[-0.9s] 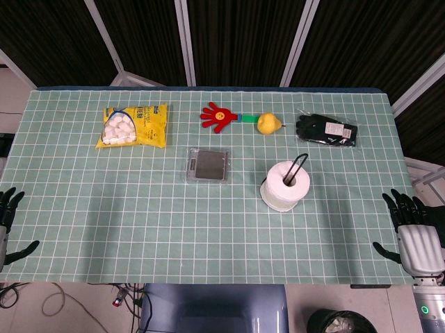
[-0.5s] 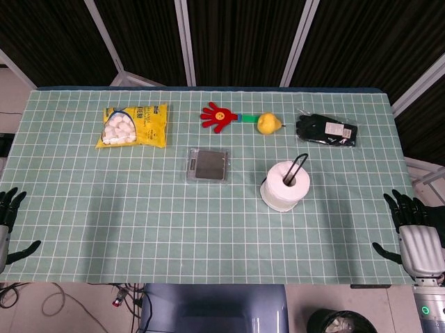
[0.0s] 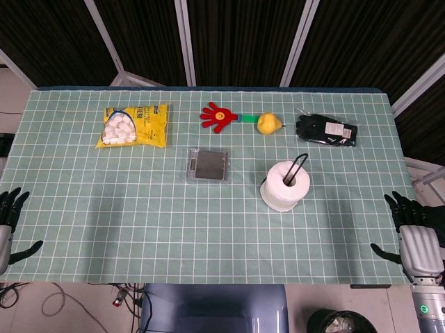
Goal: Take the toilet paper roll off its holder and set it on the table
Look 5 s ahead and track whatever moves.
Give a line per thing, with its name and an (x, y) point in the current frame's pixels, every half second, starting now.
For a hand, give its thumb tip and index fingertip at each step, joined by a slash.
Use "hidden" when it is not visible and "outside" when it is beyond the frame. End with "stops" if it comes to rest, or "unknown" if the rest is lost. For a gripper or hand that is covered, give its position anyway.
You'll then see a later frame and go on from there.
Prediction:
white toilet paper roll: (285, 186) (285, 186) (285, 186) (285, 186) (285, 186) (284, 185) (281, 184) (284, 180) (291, 169) (315, 142) (344, 114)
black wire roll holder: (283, 184) (283, 184) (283, 184) (283, 184) (283, 184) (283, 184) (280, 183) (281, 182) (282, 181) (287, 176) (287, 176)
left robot hand: (42, 242)/(29, 193) (34, 241)/(17, 193) (36, 241)/(19, 192) (38, 240)/(21, 192) (37, 240)/(20, 192) (37, 240)/(19, 192) (37, 241)/(20, 192) (37, 241)/(21, 193) (38, 241)/(22, 194) stops
right robot hand: (371, 245)/(385, 196) (335, 239)/(357, 194) (316, 215)/(341, 177) (303, 207)/(326, 169) (290, 205)/(311, 166) (281, 202)/(300, 162) (275, 198)/(294, 159) (279, 192)/(299, 159) (288, 183)/(308, 148) (311, 163)/(332, 117) (339, 141)/(356, 80)

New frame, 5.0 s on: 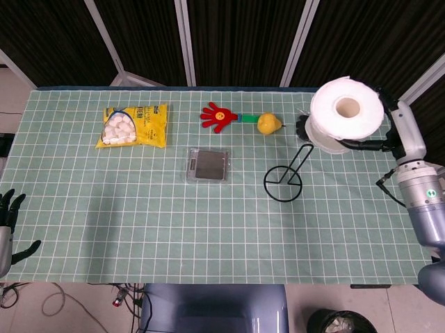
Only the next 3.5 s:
white toilet paper roll: (344, 114) (368, 131) (362, 185) (326, 220) (308, 218) (294, 224) (300, 224) (300, 225)
right robot hand: (339, 141)/(356, 80) (362, 152)/(383, 98) (360, 206)/(378, 157) (328, 241)/(338, 195) (308, 238)/(318, 195) (292, 242)/(301, 200) (306, 239)/(321, 191) (373, 236)/(397, 179)

